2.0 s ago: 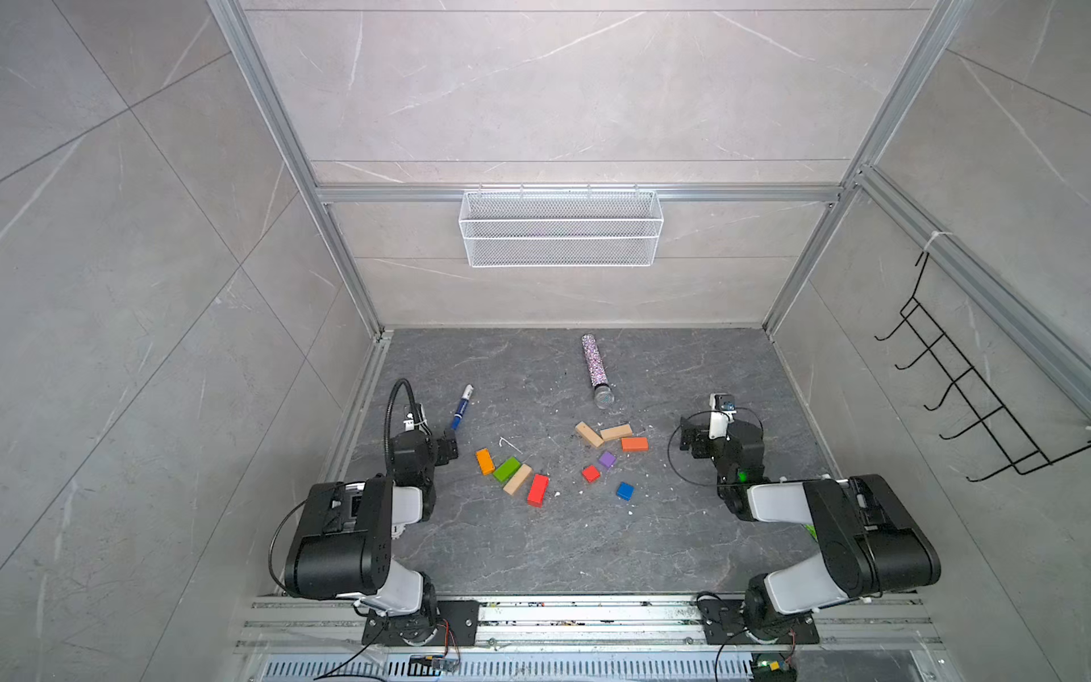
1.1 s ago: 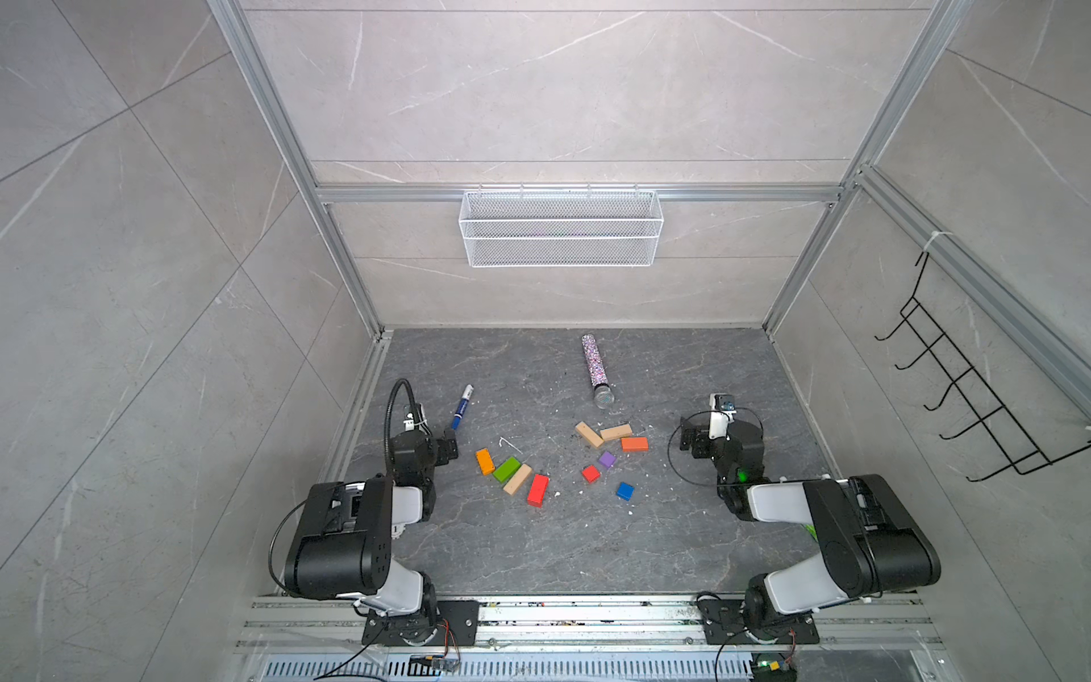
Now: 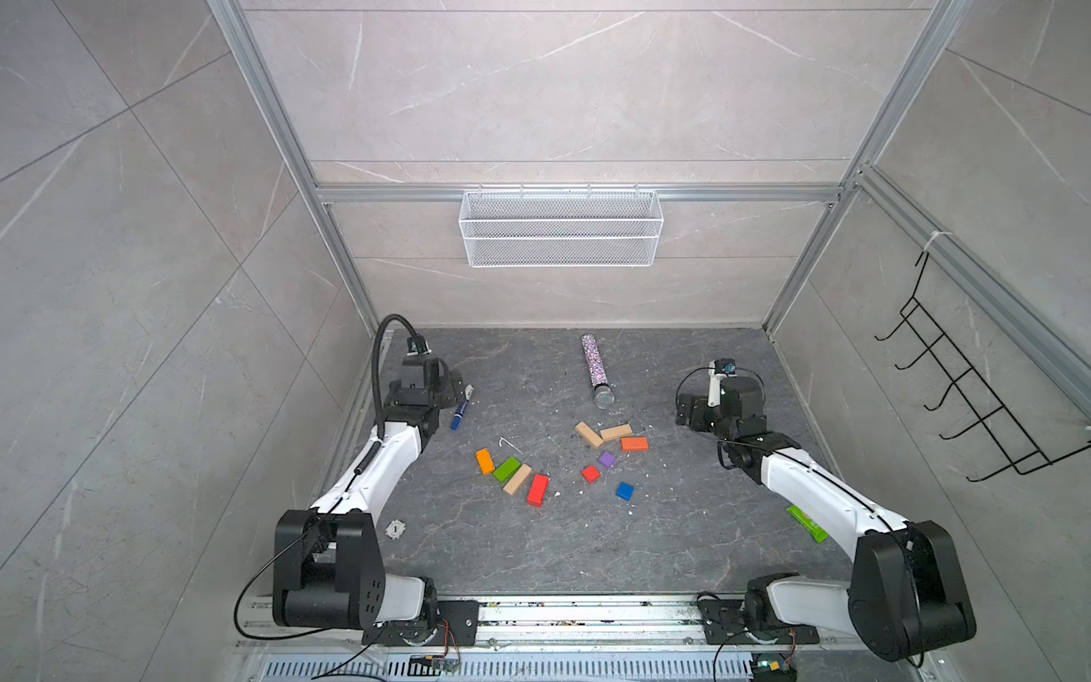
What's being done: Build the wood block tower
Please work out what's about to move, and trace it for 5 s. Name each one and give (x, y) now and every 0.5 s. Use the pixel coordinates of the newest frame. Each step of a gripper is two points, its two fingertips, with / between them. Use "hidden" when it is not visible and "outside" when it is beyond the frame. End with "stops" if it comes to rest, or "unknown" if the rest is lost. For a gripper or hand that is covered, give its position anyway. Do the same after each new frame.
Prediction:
left gripper: (464, 385)/(428, 382) (482, 414)/(469, 390) (480, 435)/(463, 411) (476, 445)/(457, 422) (471, 446)/(452, 424) (467, 443)/(449, 422) (464, 440)/(447, 419) (462, 440)/(447, 419) (467, 439)/(451, 418) (472, 435)/(457, 417) (476, 431)/(460, 415)
right gripper: (678, 411)/(709, 402) (634, 426)/(646, 402) (611, 447)/(617, 421) (564, 481)/(558, 456) (536, 498)/(527, 474) (524, 499)/(528, 475) (511, 500)/(528, 476) (513, 494)/(530, 470) (526, 466)/(557, 457) (531, 447)/(570, 446) (530, 445)/(572, 444)

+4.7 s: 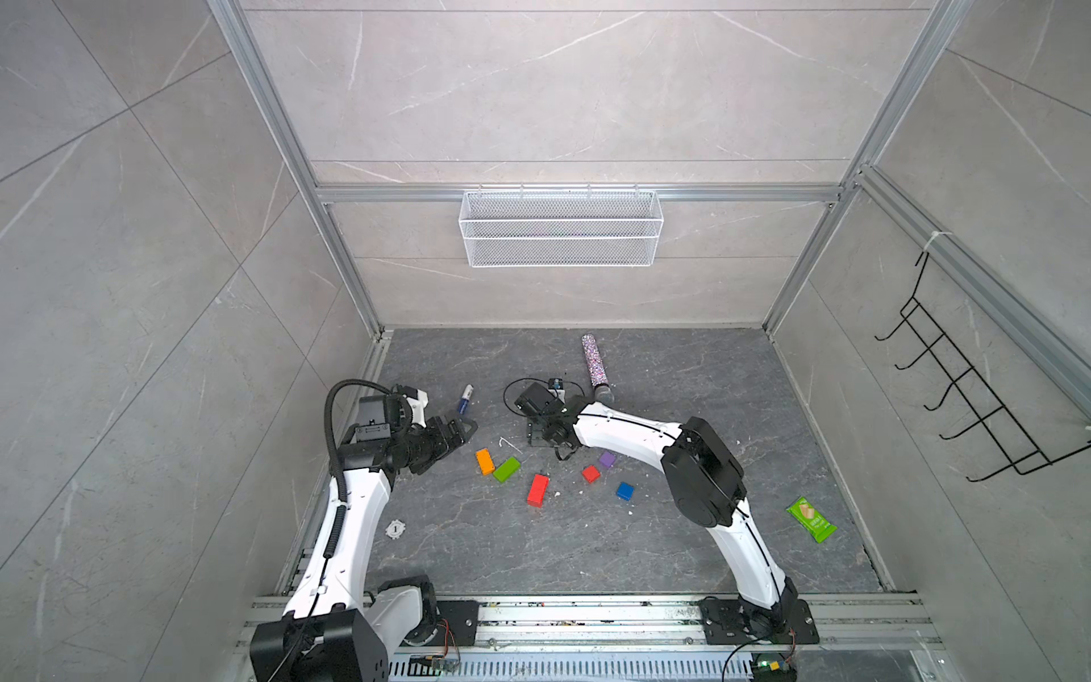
left gripper: (474, 433)/(459, 416) (478, 430)/(460, 414) (483, 429)/(465, 413) (499, 438)/(484, 419) (516, 446)/(504, 424) (539, 442)/(526, 424) (568, 428)/(549, 419) (588, 440)/(571, 429) (596, 446)/(578, 430) stops
right gripper: (530, 443)/(571, 443) (530, 445)/(573, 444) (533, 445)/(576, 444) (551, 436)/(587, 434) (569, 426)/(598, 424) (590, 434)/(606, 424) (612, 459)/(612, 431) (619, 470)/(619, 441) stops

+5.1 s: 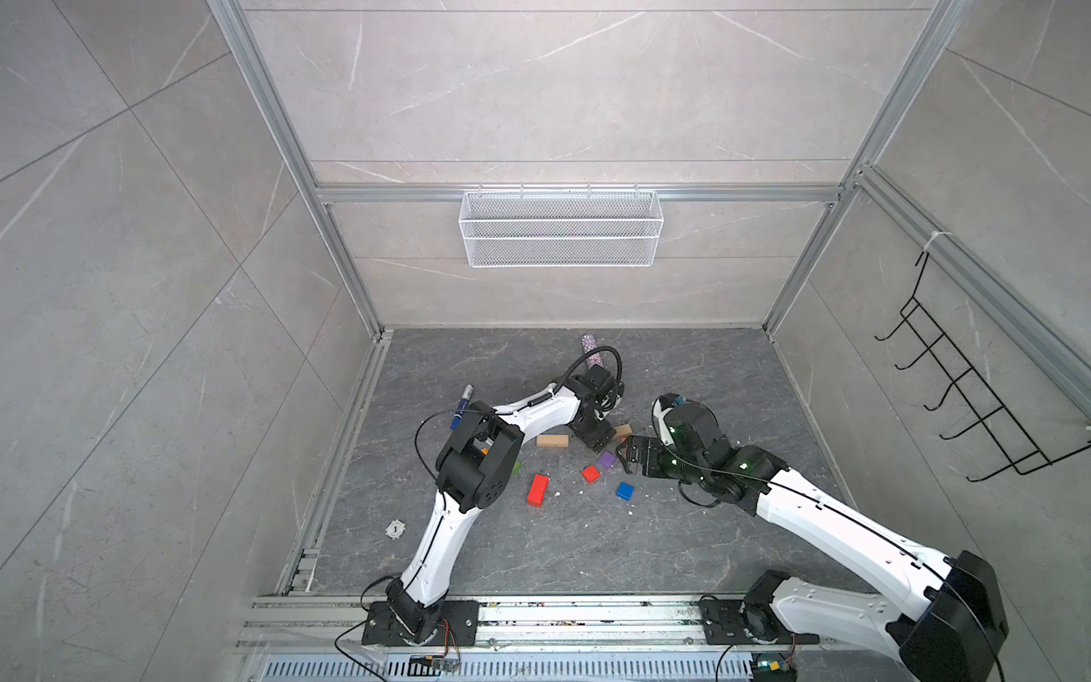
left gripper: (600, 447)/(578, 425) (600, 440)/(574, 425) (600, 433)/(569, 426) (579, 453)/(547, 449) (570, 462)/(537, 462) stops

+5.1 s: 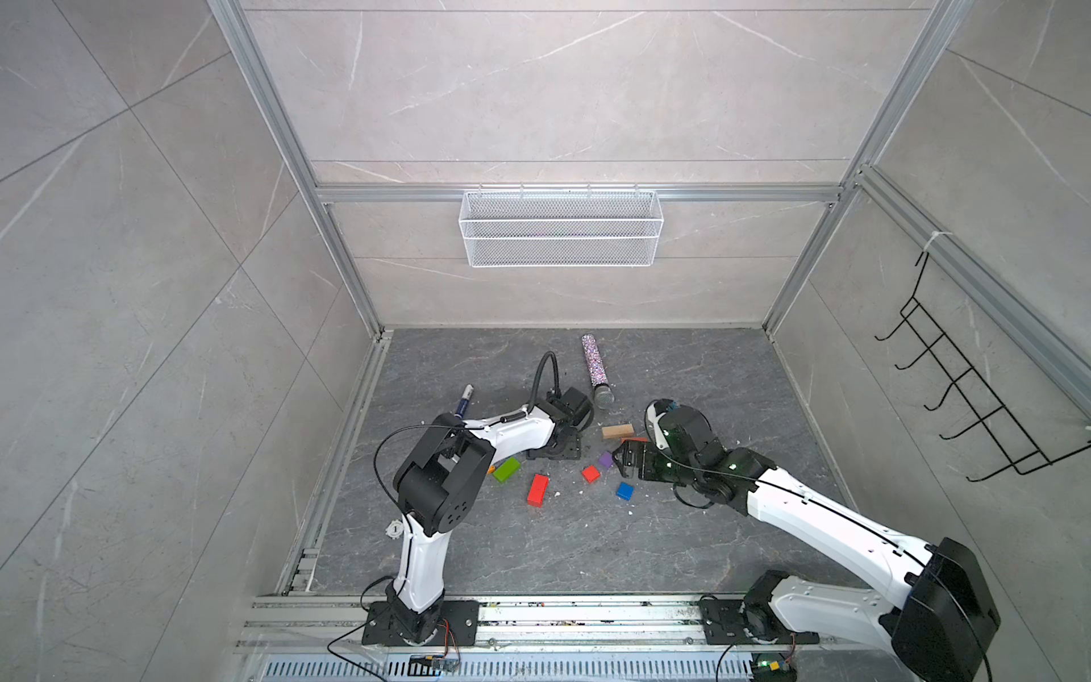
left gripper: (571, 454)/(535, 454) (571, 451)/(535, 451) (572, 450)/(535, 450) (575, 450)/(532, 450) (578, 450)/(529, 450) (582, 447)/(531, 446) (594, 439)/(543, 439) (617, 434)/(566, 438) (638, 428)/(586, 435) stops
right gripper: (620, 472)/(619, 445) (620, 472)/(619, 445) (620, 472)/(619, 445) (620, 472)/(619, 445) (620, 472)/(619, 445) (623, 472)/(621, 444) (633, 472)/(629, 443) (646, 477)/(640, 447) (656, 481)/(649, 450) stops

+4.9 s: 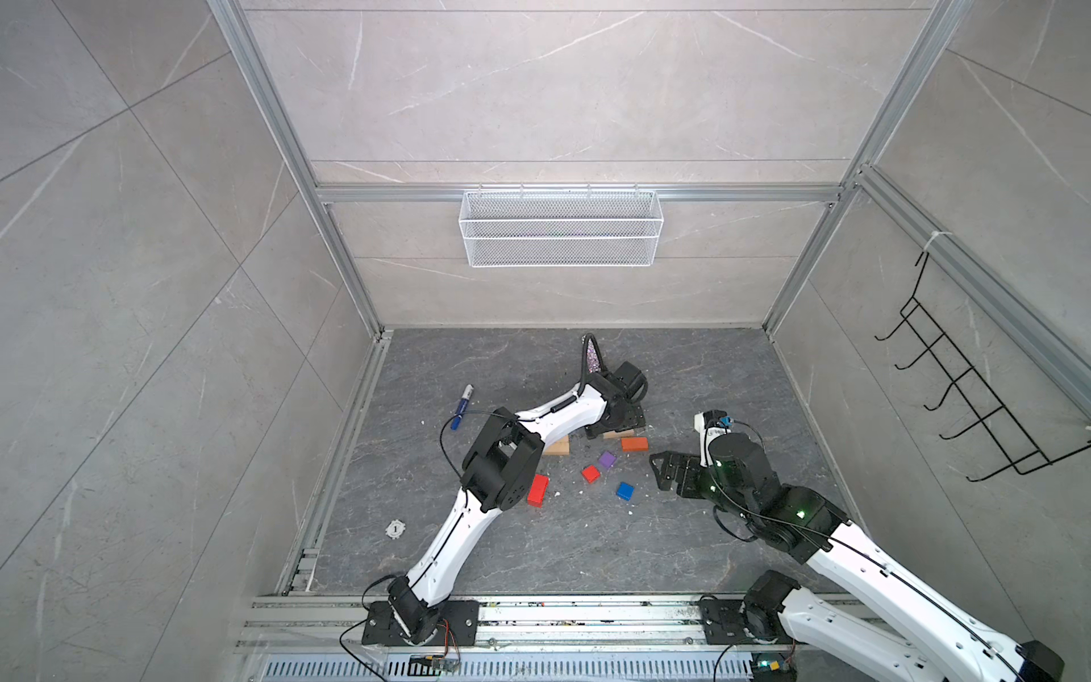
left gripper: (643, 426)/(592, 435) (641, 429)/(592, 436) (643, 428)/(593, 435) (643, 430)/(593, 436) (638, 435)/(597, 438) (633, 438)/(600, 438) (629, 438)/(597, 438) (625, 438)/(593, 437) (618, 441)/(585, 440) (598, 457)/(564, 455) (581, 473)/(547, 471)

